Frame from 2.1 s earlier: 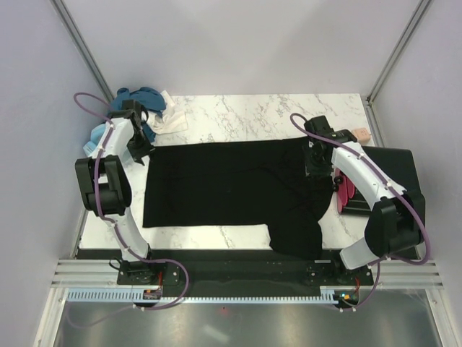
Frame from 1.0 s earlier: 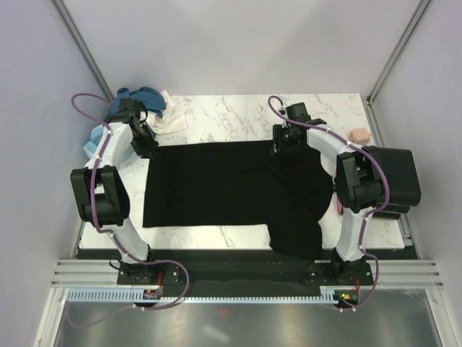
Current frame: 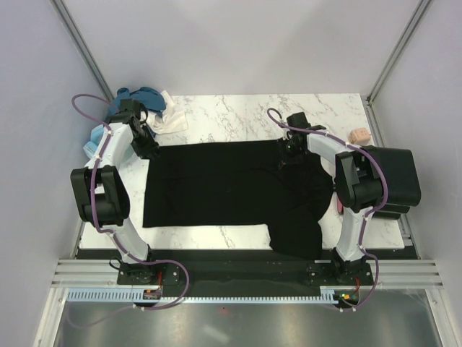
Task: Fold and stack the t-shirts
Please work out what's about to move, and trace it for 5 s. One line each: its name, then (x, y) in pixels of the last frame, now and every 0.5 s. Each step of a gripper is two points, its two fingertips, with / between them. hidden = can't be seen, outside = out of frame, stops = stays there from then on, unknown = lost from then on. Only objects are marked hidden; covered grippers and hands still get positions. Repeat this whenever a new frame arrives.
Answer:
robot's left gripper: (153, 158)/(158, 155) (154, 158)/(158, 155) (157, 158)/(161, 156) (156, 166)/(161, 163) (149, 199)/(155, 194) (150, 206)/(156, 200) (152, 213)/(157, 207) stops
robot's right gripper: (280, 168)/(281, 168) (281, 169)/(281, 169) (263, 181)/(272, 181) (276, 177)/(286, 176) (305, 201)/(316, 202) (308, 228)/(319, 232) (310, 229)/(322, 236) (309, 231)/(320, 236) (287, 239)/(298, 240) (271, 240)/(284, 239) (264, 244)/(277, 242)

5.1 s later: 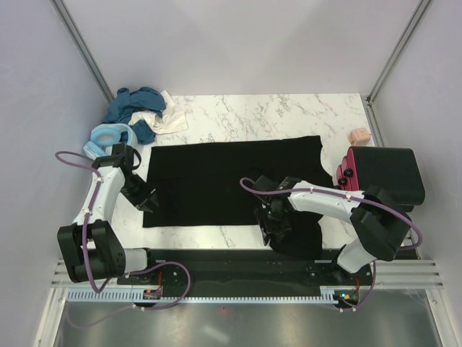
robot's left gripper: (151, 210)/(156, 205) (150, 211)/(156, 206) (140, 215)/(148, 208) (147, 224)/(154, 218) (148, 224)/(155, 217) (151, 227)/(158, 221) (143, 225)/(151, 219) (143, 224)/(151, 219) (148, 229)/(151, 227) (149, 223)/(149, 223) (150, 204)/(150, 204)
robot's right gripper: (265, 244)/(276, 242) (271, 243)/(271, 243) (264, 235)/(264, 235) (259, 229)/(259, 229) (260, 225)/(260, 225) (260, 217)/(260, 217) (262, 215)/(262, 215) (265, 213)/(265, 213) (266, 210)/(266, 210) (267, 209)/(267, 209) (269, 195)/(269, 195)

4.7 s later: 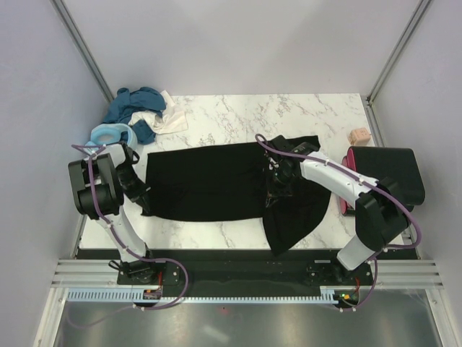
black t-shirt: (242, 187) (243, 183) (244, 178) (243, 173) (243, 169) (242, 168) (241, 170) (237, 174) (239, 173) (241, 170) (241, 167)
robot's left gripper: (147, 211)/(147, 211) (151, 199)/(151, 199) (145, 196)/(145, 196) (142, 187)/(142, 187) (142, 173)/(142, 173) (152, 176)/(152, 176) (149, 191)/(149, 191) (145, 200)/(145, 200) (147, 192)/(147, 192) (148, 175)/(148, 175) (146, 168)/(146, 168)
robot's right gripper: (267, 206)/(267, 206) (269, 188)/(269, 188) (283, 177)/(283, 177) (281, 157)/(281, 157) (280, 149)/(280, 149) (277, 149)/(277, 149) (280, 167)/(280, 167) (286, 183)/(286, 183) (280, 163)/(280, 163) (279, 146)/(279, 146) (275, 139)/(275, 139)

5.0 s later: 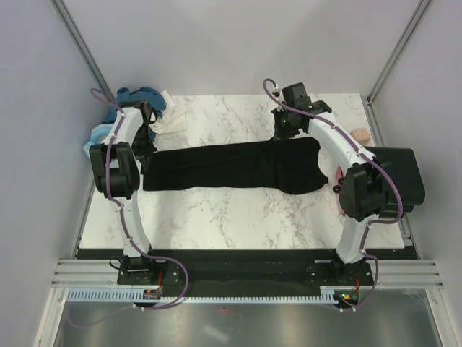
robot's left gripper: (146, 170)/(146, 170) (149, 167)/(149, 167) (150, 164)/(151, 164) (144, 148)/(148, 146) (154, 170)/(157, 169) (153, 171)/(156, 169) (153, 170)/(156, 169) (154, 170)/(157, 169) (157, 170)/(160, 168) stops
robot's right gripper: (275, 139)/(275, 139) (278, 144)/(278, 144) (278, 141)/(281, 141) (279, 132)/(286, 131) (268, 176)/(276, 175) (267, 184)/(275, 180) (268, 185)/(277, 180) (273, 177)/(273, 177) (286, 147)/(286, 147) (294, 146)/(294, 146) (302, 148)/(304, 147)

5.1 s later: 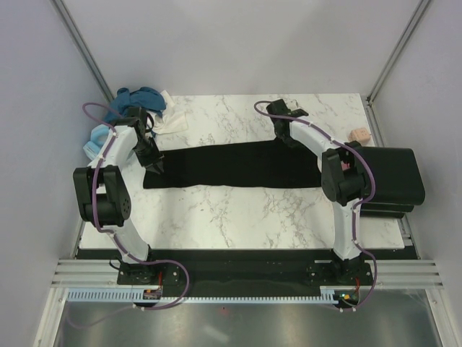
black t-shirt: (240, 165) (240, 165) (240, 165) (239, 162) (238, 159) (238, 158) (235, 161) (232, 164) (228, 166) stops
robot's left gripper: (159, 171)/(162, 170) (160, 175)/(160, 175) (159, 183)/(159, 183) (159, 194)/(159, 194) (165, 190)/(165, 190) (165, 174)/(165, 174) (164, 180)/(164, 180) (163, 194)/(163, 194) (180, 209)/(180, 209) (205, 213)/(205, 213) (206, 204)/(206, 204)
robot's right gripper: (305, 145)/(308, 144) (288, 148)/(289, 148) (285, 163)/(285, 163) (284, 156)/(284, 156) (281, 150)/(281, 150) (277, 133)/(283, 133) (278, 152)/(284, 152) (276, 159)/(276, 159) (271, 152)/(271, 152) (272, 142)/(272, 142) (266, 137)/(274, 137)

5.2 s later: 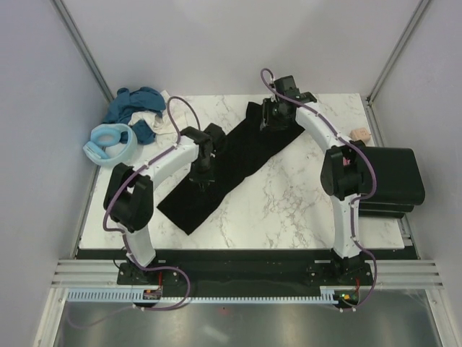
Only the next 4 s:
black t-shirt: (228, 165) (230, 164) (230, 166) (233, 168) (243, 168) (254, 166) stops
robot's left gripper: (202, 189)/(203, 189) (186, 191)/(186, 191) (186, 202)/(186, 202) (200, 217)/(200, 217) (222, 221)/(222, 221) (236, 223)/(236, 223) (234, 212)/(235, 213) (198, 180)/(203, 180) (212, 199)/(213, 199)
robot's right gripper: (261, 129)/(270, 130) (249, 150)/(258, 149) (255, 161)/(255, 161) (253, 157)/(253, 157) (257, 147)/(257, 147) (276, 152)/(276, 152) (278, 142)/(283, 142) (277, 155)/(284, 155) (265, 211)/(273, 210)

